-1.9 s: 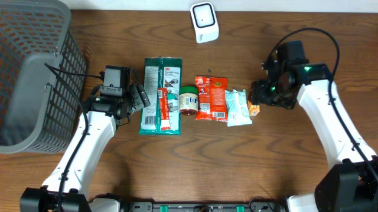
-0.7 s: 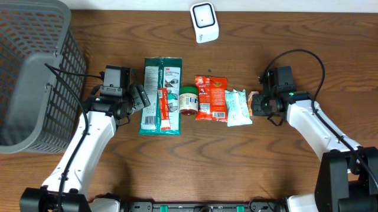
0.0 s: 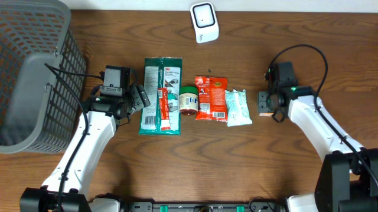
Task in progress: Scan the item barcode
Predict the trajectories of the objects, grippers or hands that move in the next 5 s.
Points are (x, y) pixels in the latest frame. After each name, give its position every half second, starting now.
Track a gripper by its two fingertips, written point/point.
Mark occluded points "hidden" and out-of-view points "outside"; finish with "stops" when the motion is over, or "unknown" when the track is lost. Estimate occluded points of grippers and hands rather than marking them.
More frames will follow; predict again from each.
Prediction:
small orange box: (265, 104) (266, 104) (268, 105) (267, 102) (265, 98) (257, 100) (256, 102) stops
robot's right gripper: (262, 103)/(273, 103) (257, 99)/(266, 98) (256, 105)/(265, 104) (261, 105)/(261, 105) (263, 96)/(263, 96) (260, 97)/(260, 97) (257, 101)/(257, 101) (259, 102)/(263, 106) (265, 96)/(272, 100) (264, 91)/(281, 94) (255, 100)/(274, 100)

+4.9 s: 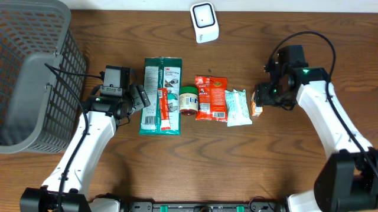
robot's right gripper: (255, 99)/(275, 99) (252, 105)/(269, 105) (252, 105)/(267, 105) (251, 105)/(267, 105) (255, 104)/(262, 104) (253, 104)/(265, 105) (252, 104)/(263, 105) (248, 104)/(268, 105) (252, 102)/(261, 103) stops

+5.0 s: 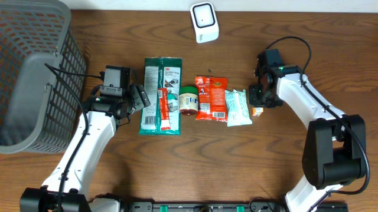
small orange box: (257, 104) (261, 99) (275, 61) hidden hidden hidden hidden hidden (284, 55) (324, 90) (337, 100)
robot's right gripper: (254, 103)/(261, 103) (260, 98)/(261, 98) (276, 59)/(277, 59) (226, 22)/(226, 22) (206, 22)/(206, 22) (207, 19)/(208, 19) (208, 21)/(208, 21) (234, 26)/(234, 26) (285, 49)/(286, 49) (330, 90)/(330, 91) (336, 96)/(342, 98)

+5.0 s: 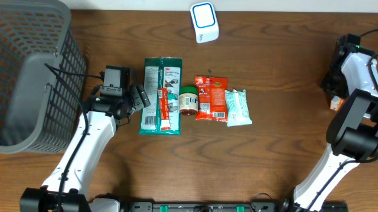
pale mint wipes packet: (238, 108) (238, 108) (238, 108) (238, 108) (238, 108) (238, 108) (238, 108) (238, 108) (238, 107) (242, 107) (250, 107)
robot's right gripper: (336, 96)/(342, 98) (328, 93)/(341, 98) (316, 76)/(329, 83) (283, 78)/(297, 83) (251, 97)/(263, 97) (238, 103)/(249, 102) (236, 101)/(247, 100) (235, 101)/(246, 100) (234, 101)/(245, 101) (239, 100)/(239, 100) (255, 98)/(258, 99)

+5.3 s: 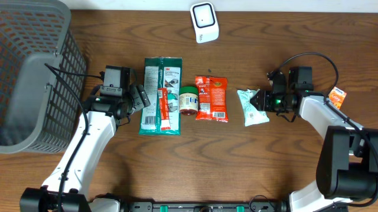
pale mint wipes packet: (253, 107) (253, 107) (252, 107) (252, 107) (252, 107) (252, 107) (252, 107) (252, 107) (250, 105) (248, 103) (243, 93)
robot's right gripper: (252, 101)/(263, 103) (257, 110)/(269, 111) (251, 118)/(263, 119) (255, 109)/(268, 111) (258, 95)/(273, 100) (256, 99)/(265, 102) (257, 101)/(260, 102) (255, 102)/(259, 103) (255, 102)/(255, 102) (252, 98)/(252, 98) (254, 90)/(254, 90)

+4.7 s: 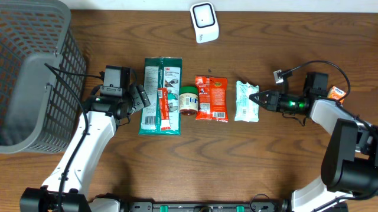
pale mint wipes packet: (247, 102) (240, 87) (235, 64) hidden (203, 5) (201, 6) (198, 8) (197, 9) (198, 12) (198, 11) (197, 7)
robot's right gripper: (251, 97)/(251, 97) (250, 89)/(250, 89) (239, 56)/(239, 56) (218, 6)/(218, 6) outside (196, 5)/(196, 5) (195, 14)/(195, 14) (193, 8)/(193, 8) (196, 12)/(196, 12) stops

